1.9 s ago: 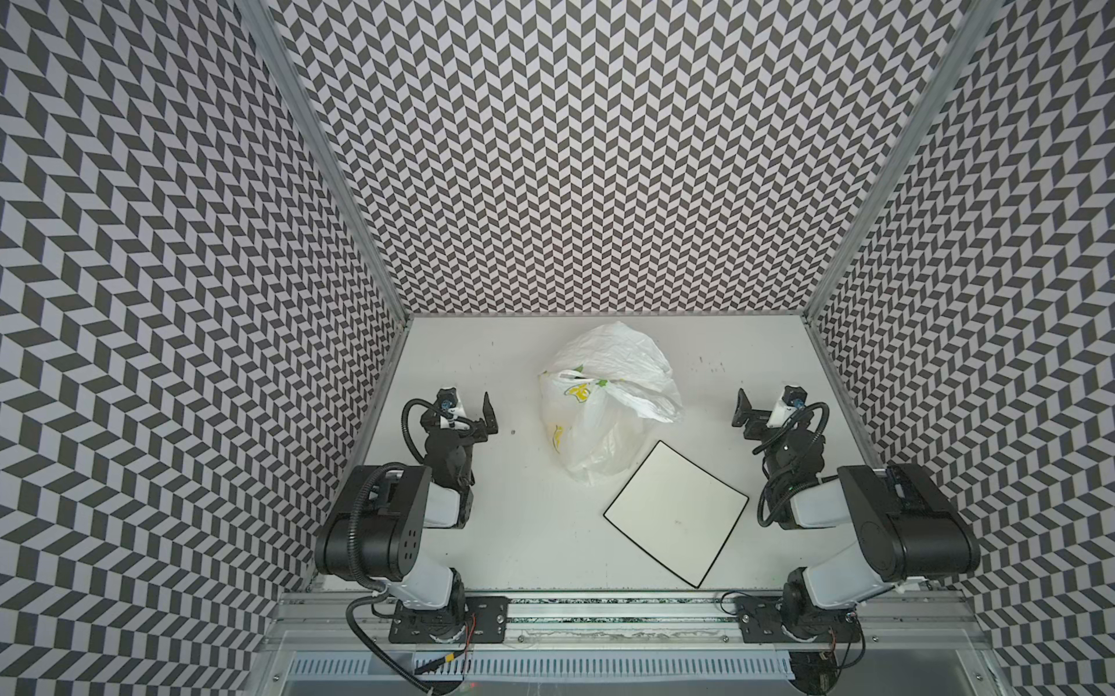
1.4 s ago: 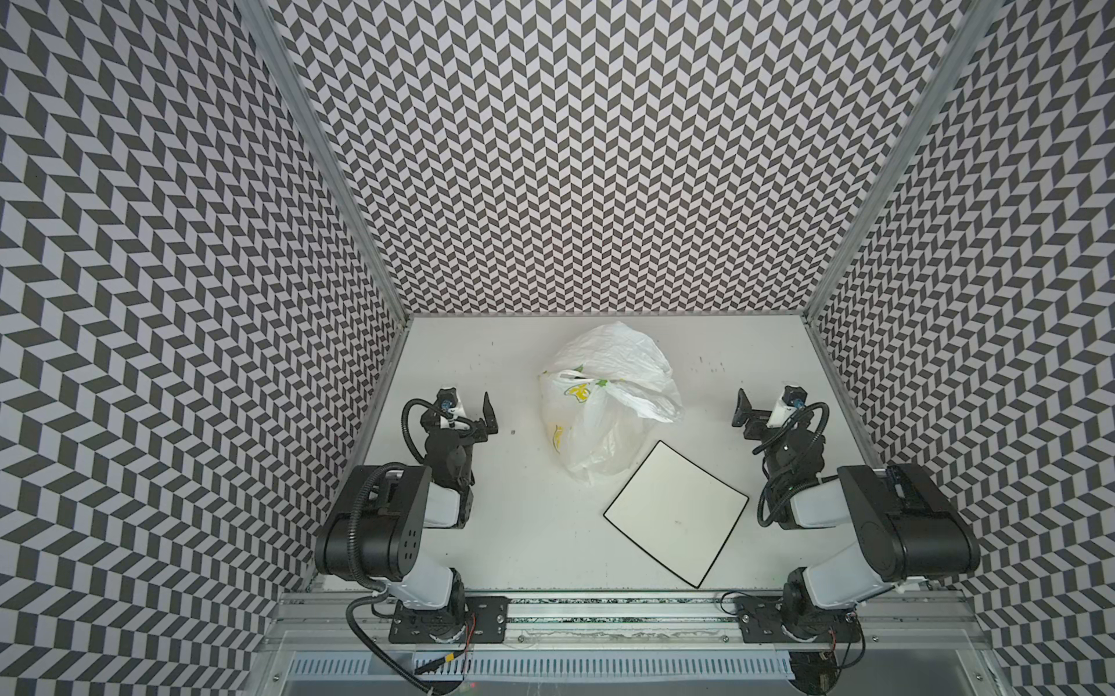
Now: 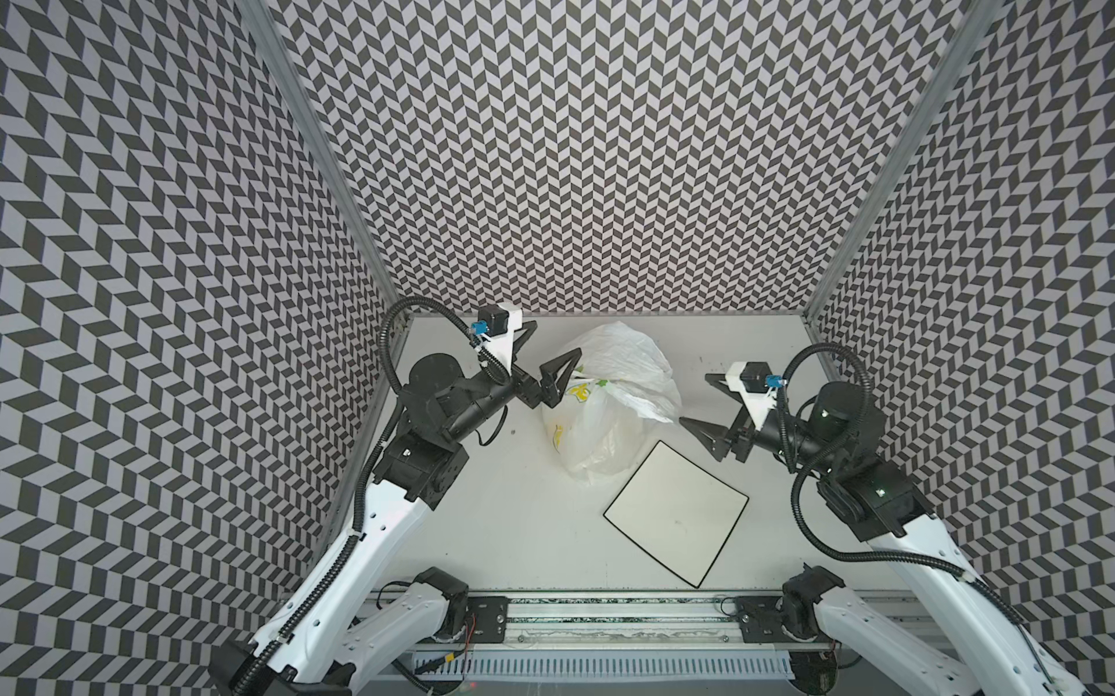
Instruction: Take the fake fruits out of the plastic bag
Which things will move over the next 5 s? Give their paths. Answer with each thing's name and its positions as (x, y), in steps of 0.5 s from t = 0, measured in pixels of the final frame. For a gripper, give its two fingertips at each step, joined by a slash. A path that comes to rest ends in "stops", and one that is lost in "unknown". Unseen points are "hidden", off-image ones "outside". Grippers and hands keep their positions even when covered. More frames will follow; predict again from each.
white plastic bag: (606, 398) (605, 398) (599, 407) (589, 413) (587, 414) (584, 414) (580, 414) (549, 386) (559, 369) (582, 382) (596, 394)
yellow banana bunch: hidden hidden (577, 411) (574, 412) (570, 410) (568, 408) (570, 399) hidden (556, 353) (571, 382) (582, 404)
large red strawberry: hidden hidden (587, 404) (587, 408) (587, 408) (586, 407) (593, 410) hidden (568, 374) (575, 381) (579, 386)
small red-yellow strawberry: hidden hidden hidden hidden hidden hidden (585, 400) hidden (566, 364) (580, 374) (590, 382)
robot's left gripper: (536, 324)/(578, 349) (536, 364)/(569, 354) (544, 427)/(572, 404) (552, 436)/(564, 427) (560, 420)/(561, 420) (559, 420)/(561, 420) (548, 416)/(549, 416) (521, 326)/(522, 326) (525, 323)/(527, 323) (574, 417)/(575, 418) (575, 414)/(576, 414)
robot's right gripper: (682, 416)/(706, 378) (651, 431)/(655, 419) (584, 507)/(584, 503) (555, 506)/(556, 492) (650, 407)/(682, 375) (607, 420)/(637, 401) (605, 395)/(611, 391) (596, 336)/(597, 336) (609, 314)/(610, 314) (638, 389)/(652, 384) (651, 415)/(667, 395)

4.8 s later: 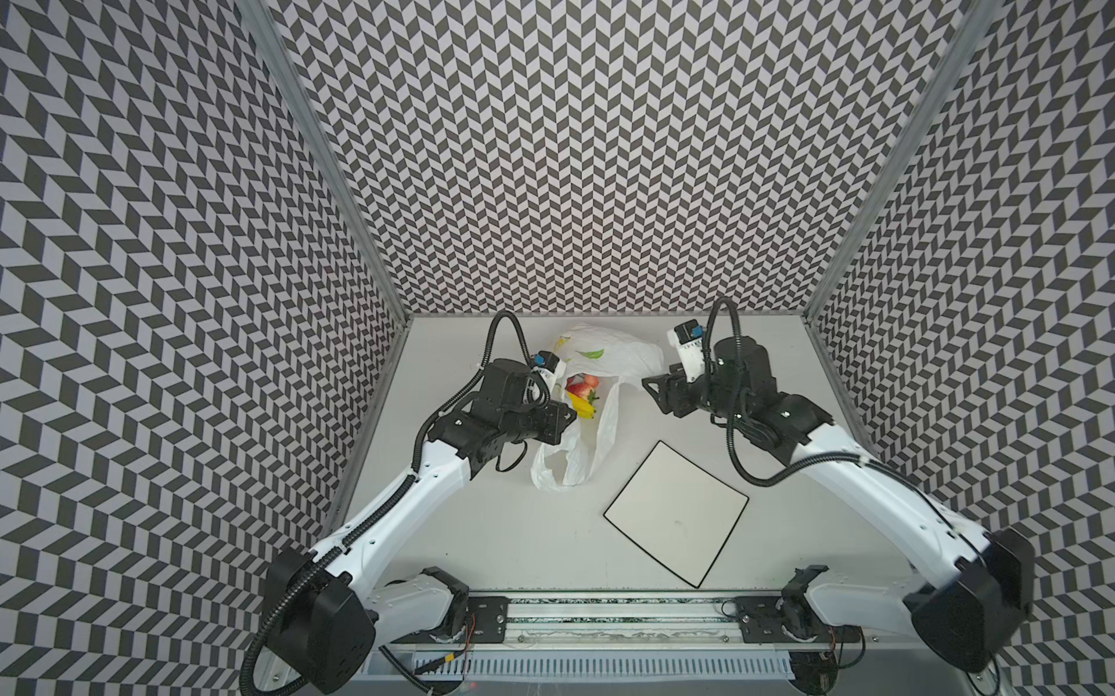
white plastic bag: (596, 393) (597, 395) (596, 397) (591, 400) (587, 401) (591, 401) (583, 402) (568, 405) (569, 405) stops
yellow banana bunch: (582, 404) (582, 404) (580, 405) hidden hidden (567, 409) (564, 408) (557, 409) (556, 406) (556, 402) (543, 397)
robot's left gripper: (576, 415)/(577, 416) (574, 412)/(575, 412) (569, 413)/(570, 413) (566, 418)/(567, 418) (561, 416)/(563, 416) (554, 422)/(555, 422) (555, 424)/(556, 425) (557, 424)/(558, 425) (546, 423)/(547, 423) (540, 422)/(550, 422) (512, 424)/(549, 411)
robot's right gripper: (642, 383)/(667, 370) (595, 441)/(603, 420) (571, 417)/(581, 398) (555, 414)/(565, 392) (554, 407)/(557, 401) (571, 409)/(573, 406) (562, 416)/(574, 394) (548, 414)/(561, 390) (554, 420)/(558, 411) (561, 416)/(568, 407) (549, 408)/(557, 403)

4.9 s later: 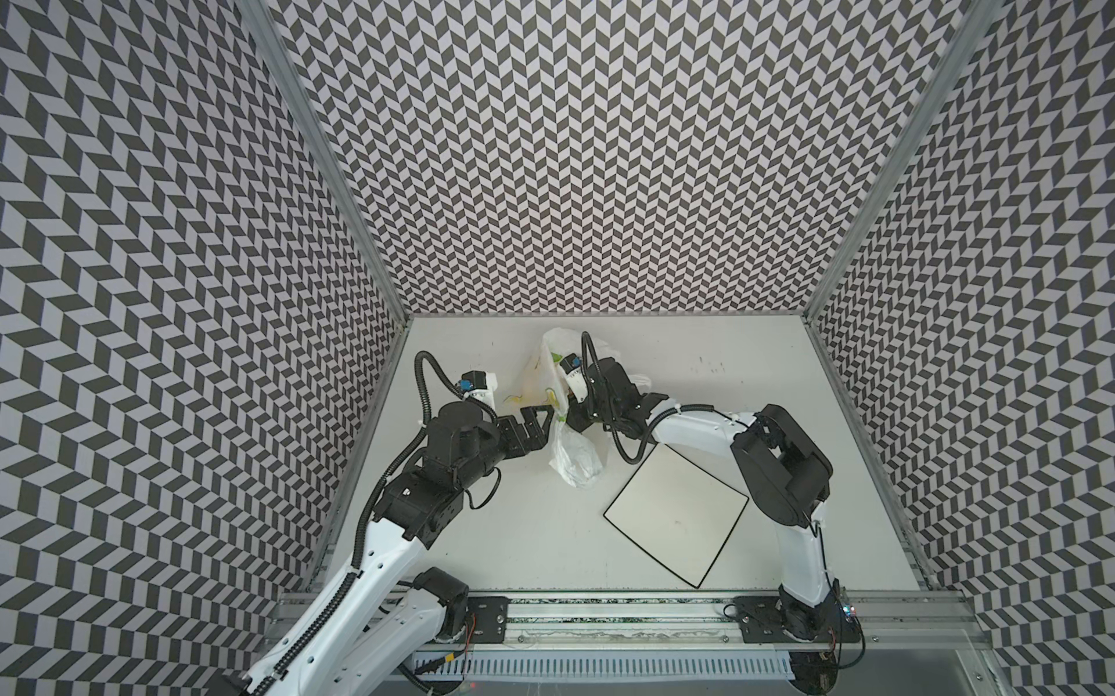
white plastic bag: (571, 397) (577, 398) (582, 411) (576, 421) (570, 416) (568, 411) (569, 408) stops
yellow banana bunch: (542, 397) (546, 397) (557, 405) (576, 420) (587, 427) (610, 484) (636, 515) (642, 507) (646, 508) (650, 510) (654, 516)
robot's left gripper: (513, 418)/(552, 408) (517, 442)/(548, 420) (509, 457)/(527, 419) (510, 444)/(511, 443) (500, 430)/(500, 429) (498, 413)/(499, 412) stops
robot's right gripper: (553, 409)/(561, 404) (549, 413)/(557, 409) (562, 415)/(570, 410) (578, 411)/(586, 407) (587, 421)/(593, 415) (623, 480)/(628, 472) (645, 524)/(654, 517) (643, 518)/(654, 513) (646, 526)/(656, 520) (644, 528)/(664, 520) (634, 480)/(655, 472)

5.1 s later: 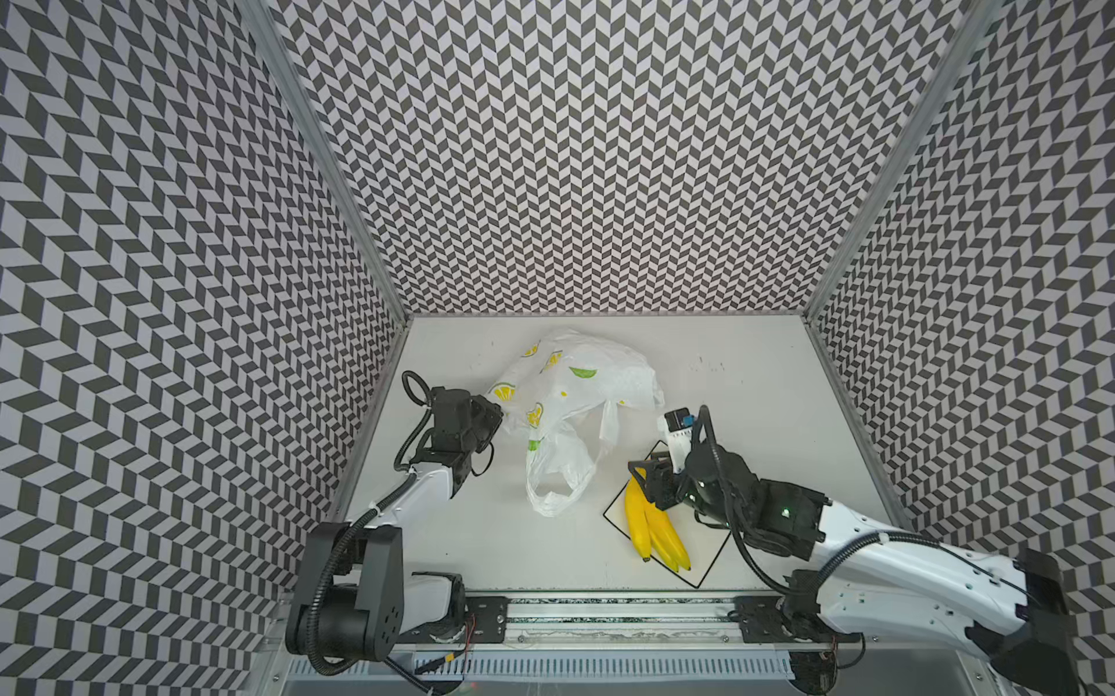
robot's left gripper: (498, 407)/(498, 406) (498, 413)/(504, 404) (487, 367)/(523, 354) (538, 381)/(580, 395) (545, 391)/(567, 403) (559, 375)/(561, 375) (556, 378)/(557, 379) (551, 382)/(552, 383) (552, 403)/(553, 403) (555, 398)/(556, 398) (540, 404)/(542, 404)
robot's right gripper: (629, 466)/(649, 458) (574, 424)/(589, 422) (575, 406)/(595, 402) (579, 391)/(596, 389) (581, 386)/(596, 385) (601, 422)/(613, 407) (571, 411)/(576, 400) (562, 418)/(577, 406) (548, 403)/(571, 402) (555, 400)/(569, 401) (562, 396)/(577, 395)

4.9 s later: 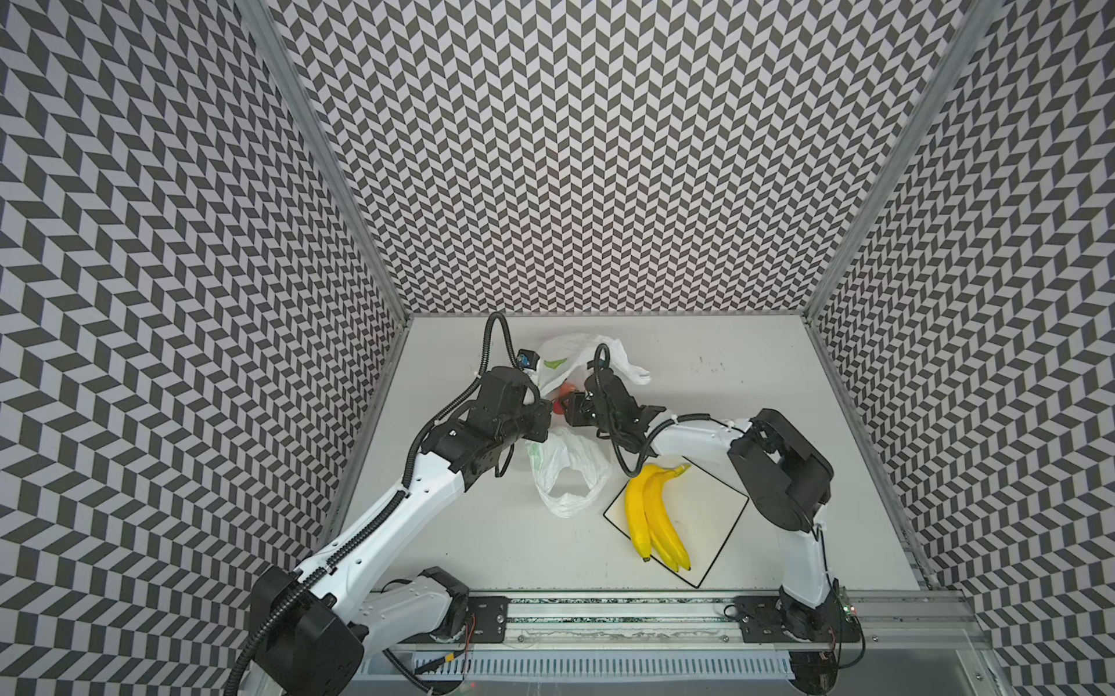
large red strawberry: (564, 404) (586, 414) (664, 462) (687, 494) stops
robot's right gripper: (563, 399)/(578, 398) (577, 410)/(591, 406) (661, 453)/(678, 449) (687, 498)/(704, 499) (673, 493)/(697, 496) (662, 452)/(680, 448) (570, 428)/(579, 419) (545, 421)/(564, 416) (550, 391)/(572, 402) (566, 392)/(574, 397) (572, 395)/(577, 396)

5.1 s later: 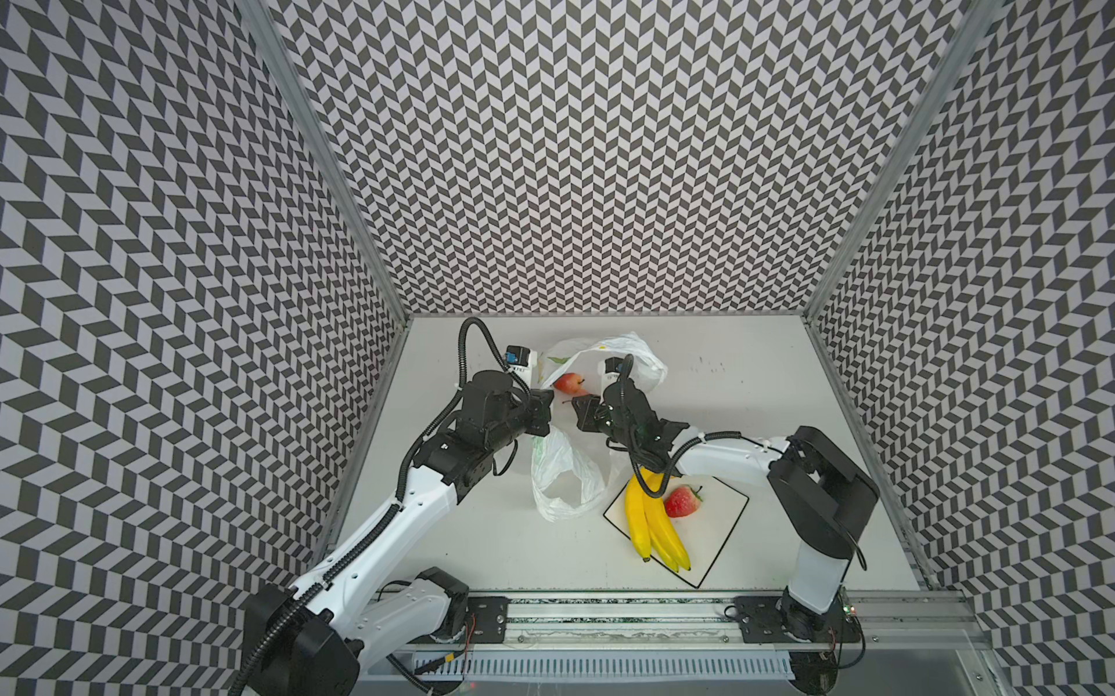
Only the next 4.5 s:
small red fruit: (573, 386) (574, 387) (568, 390) hidden (570, 391) (587, 401) (621, 423) (651, 459) (680, 491) (704, 515)
small red-yellow strawberry: (564, 383) (566, 384) (563, 388) hidden hidden (568, 383) (576, 390) (581, 406) stops
robot's right gripper: (573, 399)/(578, 400) (559, 398)/(576, 402) (569, 380)/(590, 391) (572, 384)/(585, 391) (576, 393)/(587, 396) (578, 393)/(589, 396) (617, 419)/(628, 417) (649, 458)/(660, 455) (676, 487)/(687, 486) (700, 517)/(713, 520)

